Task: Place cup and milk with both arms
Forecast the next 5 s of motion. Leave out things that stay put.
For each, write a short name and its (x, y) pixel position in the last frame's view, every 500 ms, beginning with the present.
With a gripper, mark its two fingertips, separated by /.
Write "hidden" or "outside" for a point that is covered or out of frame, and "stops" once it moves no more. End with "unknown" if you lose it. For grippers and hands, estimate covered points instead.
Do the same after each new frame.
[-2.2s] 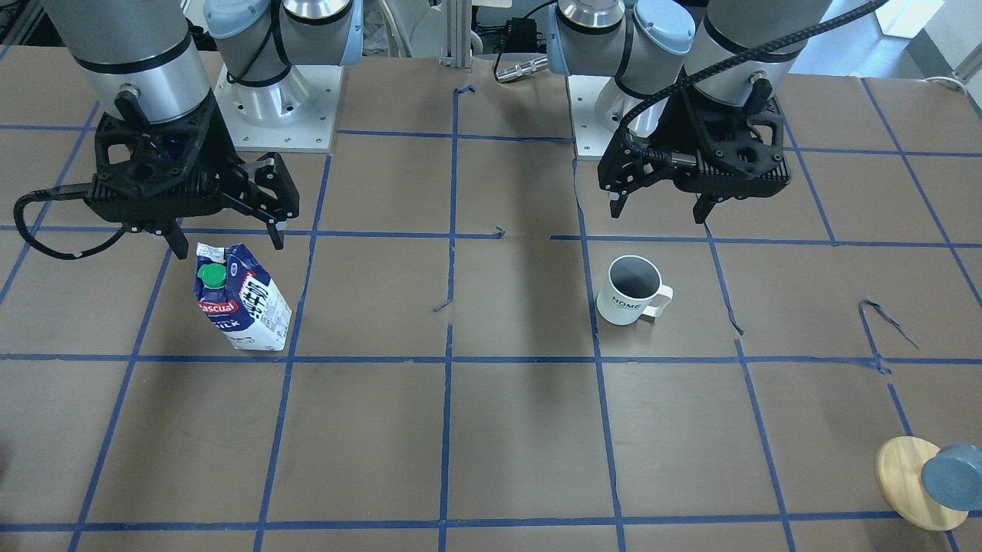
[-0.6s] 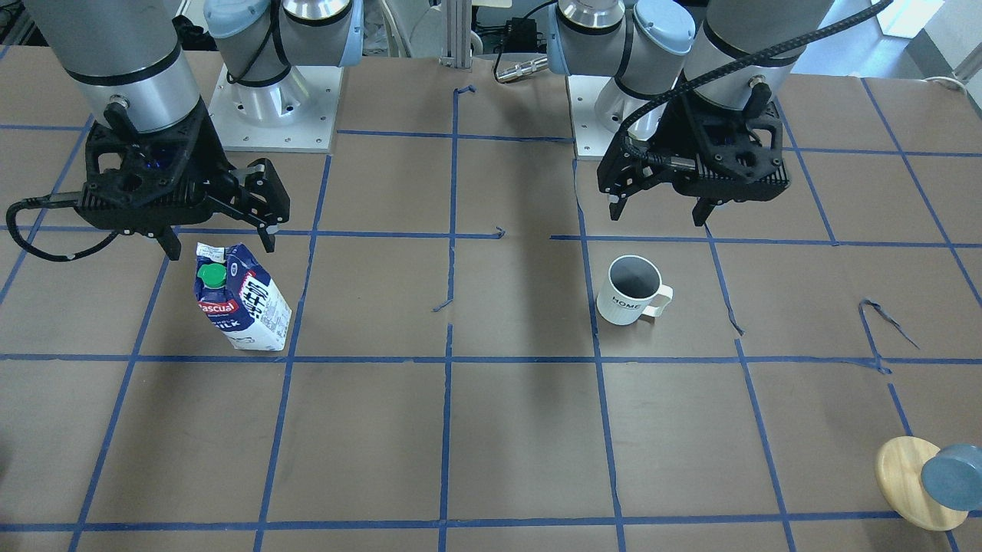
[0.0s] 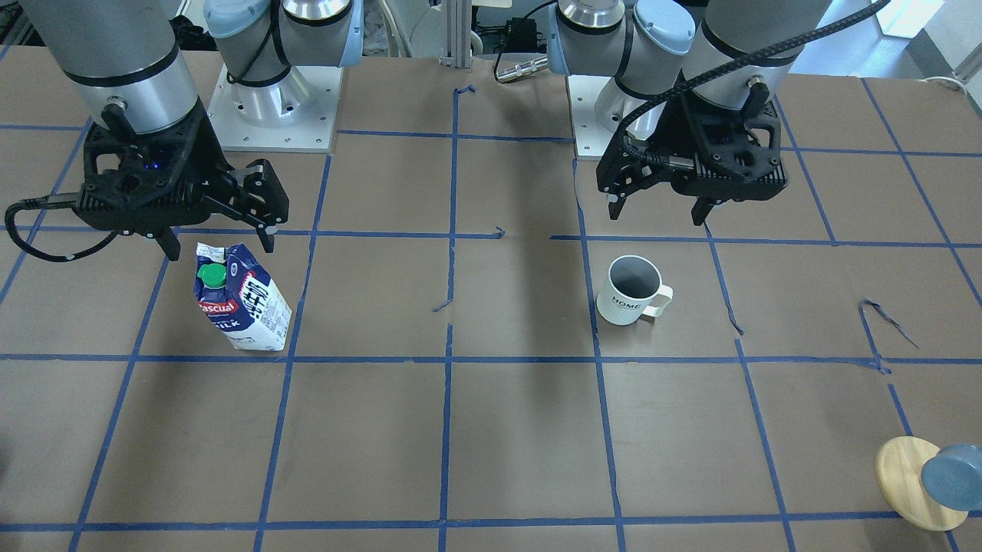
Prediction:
white mug: (632, 290) (632, 290) (632, 290) (632, 290) (632, 290) (632, 290) (632, 290) (606, 287) (529, 279) (479, 278) (444, 282)
robot's left gripper: (692, 219)/(616, 215) (691, 218)/(615, 214) (687, 217)/(613, 213) (679, 219)/(607, 215) (650, 255)/(588, 252) (632, 272)/(579, 269) (615, 276)/(598, 275) (607, 275)/(606, 275) (528, 264)/(526, 264) (437, 261)/(435, 261) (454, 268)/(421, 268)

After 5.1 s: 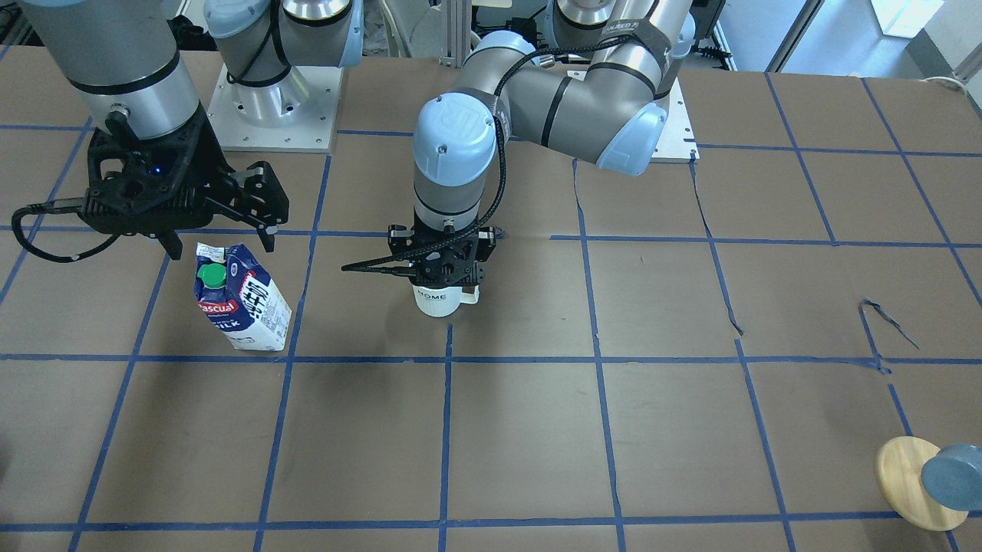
blue and white milk carton: (242, 297) (242, 297) (242, 297) (244, 297) (255, 295) (286, 289) (349, 275) (373, 274) stops
robot's left gripper: (461, 267)/(421, 267) (543, 241)/(476, 235) (657, 194)/(583, 187) (698, 185)/(625, 181) (705, 195)/(630, 191) (706, 196)/(630, 192) (701, 184)/(625, 178) (693, 169)/(617, 162) stops
robot's right gripper: (267, 250)/(183, 256) (249, 262)/(169, 267) (249, 283)/(179, 285) (251, 284)/(194, 285) (245, 283)/(218, 283) (296, 271)/(276, 271) (366, 252)/(347, 254) (375, 253)/(356, 255) (383, 255)/(348, 258) (373, 273)/(301, 280) (332, 294)/(245, 299)

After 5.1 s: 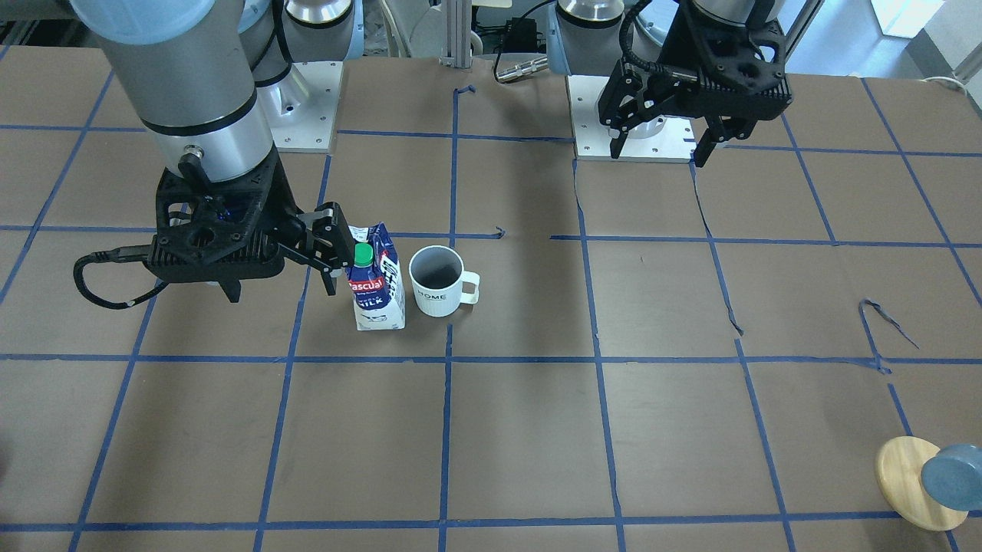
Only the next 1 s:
robot's right gripper: (329, 292)/(242, 298) (318, 260)/(232, 265) (318, 254)/(233, 259)

